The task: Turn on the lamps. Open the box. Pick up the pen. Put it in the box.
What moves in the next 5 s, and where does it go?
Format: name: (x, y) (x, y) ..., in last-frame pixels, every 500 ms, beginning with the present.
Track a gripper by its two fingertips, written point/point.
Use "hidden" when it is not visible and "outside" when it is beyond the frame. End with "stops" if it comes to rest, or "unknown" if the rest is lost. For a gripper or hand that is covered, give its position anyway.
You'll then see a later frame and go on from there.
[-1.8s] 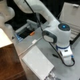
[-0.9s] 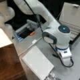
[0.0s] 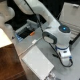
black pen: (59, 57) (59, 59) (58, 58) (57, 55) (57, 51) (57, 46) (58, 42) (61, 40) (63, 34) (63, 31) (64, 30)
white robot gripper: (62, 62)/(60, 55) (61, 59)/(60, 58) (60, 59)/(60, 58) (60, 55)/(59, 54) (59, 51)/(59, 50) (59, 47)/(59, 45) (59, 43)/(60, 41) (60, 40)/(61, 39) (61, 34)/(62, 33) (62, 32)/(63, 30) (62, 30)/(63, 29)

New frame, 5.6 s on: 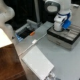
black pen: (65, 29) (64, 30) (64, 31) stops
white robot gripper: (63, 29)/(64, 28) (62, 30)/(63, 29) (62, 31)/(63, 30) (61, 31)/(64, 28) (61, 31)/(65, 27) (61, 31)/(65, 26) (61, 30)/(66, 24) (61, 29)/(66, 23) (60, 30)/(65, 24) (55, 35)/(61, 29) (50, 39)/(57, 32)

